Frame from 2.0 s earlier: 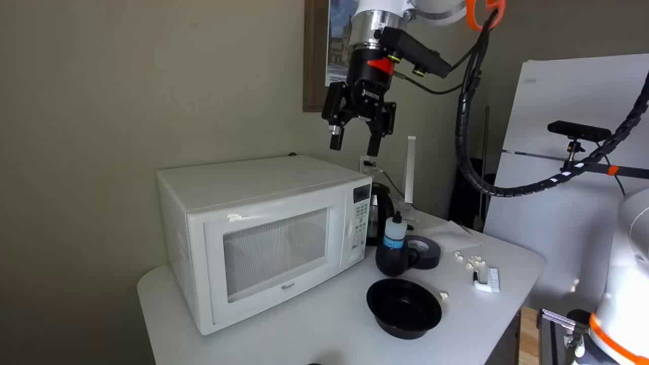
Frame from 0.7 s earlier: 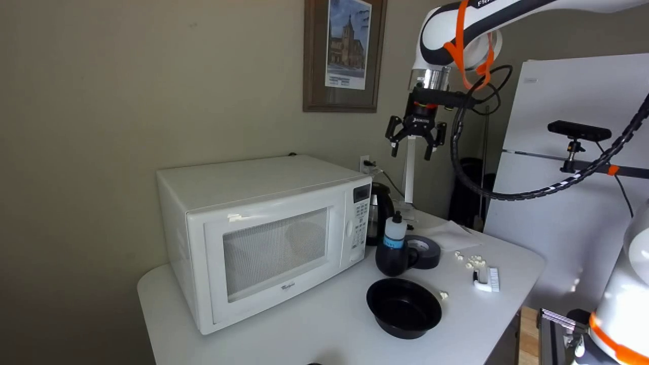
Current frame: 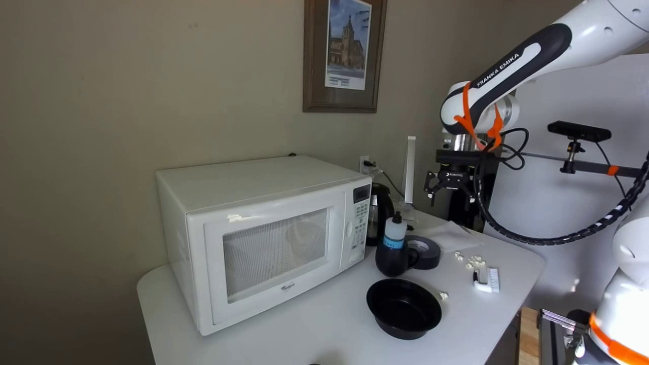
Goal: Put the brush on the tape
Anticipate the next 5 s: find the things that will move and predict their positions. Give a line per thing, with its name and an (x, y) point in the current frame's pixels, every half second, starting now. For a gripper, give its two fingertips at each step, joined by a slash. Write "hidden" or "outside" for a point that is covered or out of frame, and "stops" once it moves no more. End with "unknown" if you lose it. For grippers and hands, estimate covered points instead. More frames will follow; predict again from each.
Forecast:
gripper: (466, 209)/(434, 206) (463, 206)/(432, 203) (483, 226)/(451, 226) (512, 255)/(480, 256) (511, 255)/(479, 256) (514, 263)/(482, 264) (502, 269)/(476, 268) (475, 269)/(466, 268) (479, 269)/(465, 269) (484, 272)/(472, 272) (482, 276)/(476, 276)

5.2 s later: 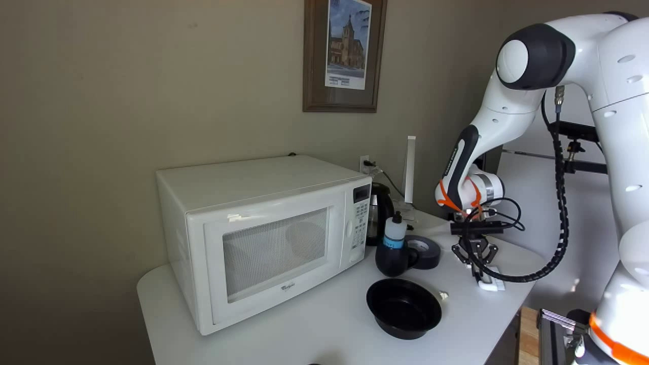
small white brush with black handle: (490, 279) (476, 277) (461, 267) (454, 261) (453, 260) (445, 255) (442, 261) (439, 251) (432, 238) (423, 224) (423, 233)
gripper: (482, 275)/(476, 275) (468, 272)/(462, 271) (454, 259)/(449, 256) (449, 253)/(445, 250) (448, 252)/(443, 248) (440, 246)/(436, 242) (439, 252)/(435, 248) (437, 246)/(434, 241) (433, 219)/(431, 215) (422, 216)/(421, 211) (422, 226)/(420, 222)

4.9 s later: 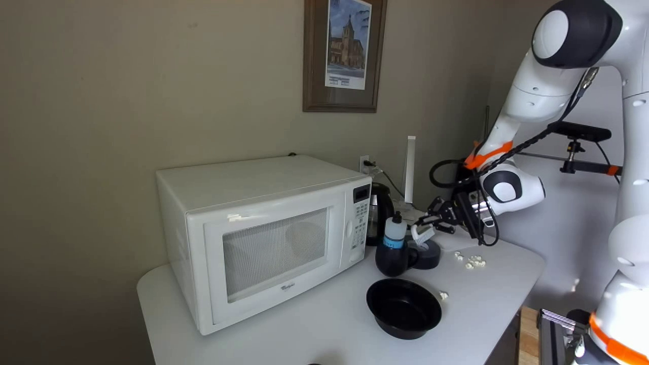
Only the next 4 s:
small white brush with black handle: (423, 232) (423, 238) (428, 240) (433, 241) (432, 240) (438, 243) (435, 242) stops
gripper: (422, 225)/(420, 221) (421, 232)/(419, 227) (426, 238)/(418, 223) (432, 240)/(421, 219) (434, 240)/(421, 218) (445, 242)/(428, 222) (445, 237)/(428, 217) (439, 235)/(422, 215) (456, 245)/(432, 230)

